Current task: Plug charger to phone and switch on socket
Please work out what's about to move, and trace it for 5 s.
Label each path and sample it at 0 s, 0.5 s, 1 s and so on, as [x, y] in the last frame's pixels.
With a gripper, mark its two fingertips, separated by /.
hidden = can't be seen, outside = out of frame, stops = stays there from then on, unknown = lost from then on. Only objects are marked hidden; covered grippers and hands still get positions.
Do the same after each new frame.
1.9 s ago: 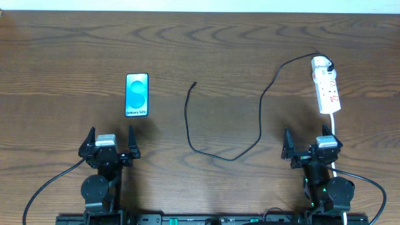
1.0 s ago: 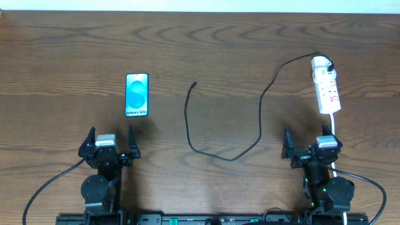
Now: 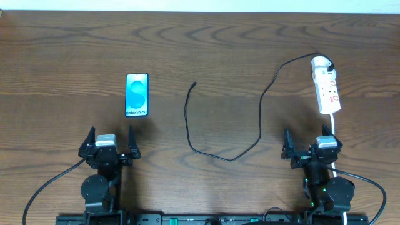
robot's left gripper: [95, 129]/[129, 127] [94, 129]/[129, 127] [88, 128]/[123, 124] [88, 129]/[122, 123] [87, 126]/[121, 119] [87, 112]/[122, 107] [95, 94]/[129, 91] [95, 84]/[129, 81] [105, 71]/[137, 69] [111, 65]/[141, 62] [115, 80]/[143, 75]

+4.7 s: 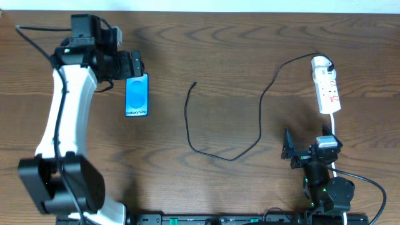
robot's left gripper: [114, 69]/[143, 66] [117, 84]/[144, 79] [123, 90]/[150, 88] [123, 87]/[150, 85] [123, 88]/[150, 86] [124, 92]/[150, 90] [124, 92]/[150, 90] [124, 92]/[151, 90] [127, 92]/[153, 90] [128, 93]/[151, 91] [128, 96]/[150, 94]

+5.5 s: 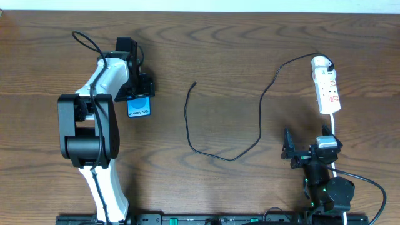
blue-screen smartphone: [138, 95] [138, 95] [138, 96] [140, 95] [148, 92] [164, 87] [178, 80] [186, 74] [188, 69] stops
robot's left gripper: [128, 98]/[150, 95] [128, 92]/[151, 89] [130, 93]/[148, 90] [131, 95]/[149, 93] [138, 88]/[155, 80] [158, 90]/[170, 75] [178, 89]/[183, 68] [185, 85]/[187, 63] [185, 78]/[186, 56] stops

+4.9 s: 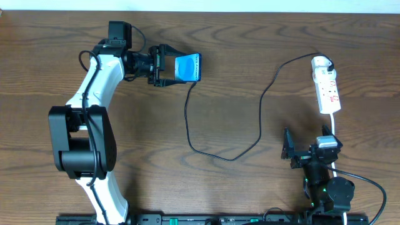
blue-screen smartphone: [188, 67] [188, 67] [188, 67] [187, 68] [183, 73] [178, 76] [180, 76] [188, 78] [200, 80] [211, 81] [213, 79]
robot's left gripper: [184, 78]/[185, 56] [184, 78]/[185, 56] [184, 78]/[185, 56] [184, 78]/[185, 56] [177, 79]/[181, 59] [169, 81]/[176, 62] [171, 81]/[177, 62] [178, 83]/[185, 64] [196, 84]/[203, 65] [204, 86]/[211, 67] [208, 87]/[215, 67]
robot's right gripper: [287, 130]/[322, 125] [287, 129]/[321, 126] [283, 130]/[316, 125] [281, 131]/[312, 126] [280, 127]/[310, 123] [274, 94]/[302, 87] [244, 67]/[260, 58] [214, 83]/[228, 74] [216, 83]/[228, 81] [213, 85]/[224, 86] [216, 81]/[220, 82]

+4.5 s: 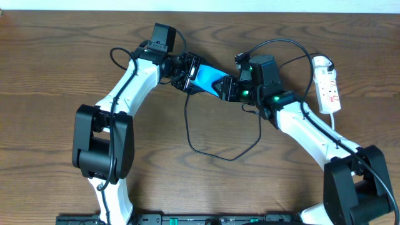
blue-screen smartphone: [211, 81] [213, 79] [215, 77] [219, 73] [233, 58] [236, 38] [234, 32] [222, 37] [222, 35] stops
robot's left gripper: [204, 86]/[211, 67] [208, 87]/[215, 67] [208, 87]/[215, 67] [209, 82]/[217, 59] [211, 60]/[221, 40] [220, 37]/[227, 25] [218, 35]/[223, 18] [218, 33]/[221, 19] [218, 31]/[220, 20] [218, 27]/[218, 26] [218, 26]/[218, 25]
robot's right gripper: [213, 85]/[224, 86] [216, 81]/[220, 82] [216, 80]/[216, 80] [226, 73]/[226, 73] [232, 57]/[232, 57] [236, 38]/[236, 38] [232, 35]/[232, 35] [222, 39]/[222, 39] [221, 38]/[221, 38] [222, 35]/[222, 35] [220, 37]/[221, 41]

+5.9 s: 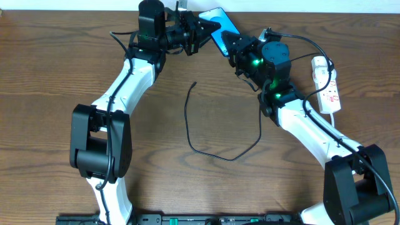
blue-screen smartphone: [221, 32] [222, 31] [222, 31] [219, 30] [218, 29] [218, 29] [218, 29] [217, 28] [196, 33] [171, 38] [146, 43]
robot's left gripper: [219, 26]/[219, 25] [219, 27]/[219, 24] [220, 26]/[221, 22] [219, 23]/[220, 18] [219, 19]/[219, 18] [219, 19]/[219, 18] [218, 18]/[218, 15] [217, 16]/[217, 15] [191, 27]/[192, 26] [161, 34]/[161, 34] [139, 33]/[140, 32]
robot's right gripper: [224, 33]/[224, 37] [224, 33]/[224, 33] [224, 33]/[224, 33] [219, 34]/[219, 34] [219, 33]/[219, 33] [218, 33]/[218, 33] [216, 34]/[216, 34] [212, 35]/[213, 39] [209, 46]/[214, 55] [214, 70]/[226, 75] [202, 54]/[217, 57]

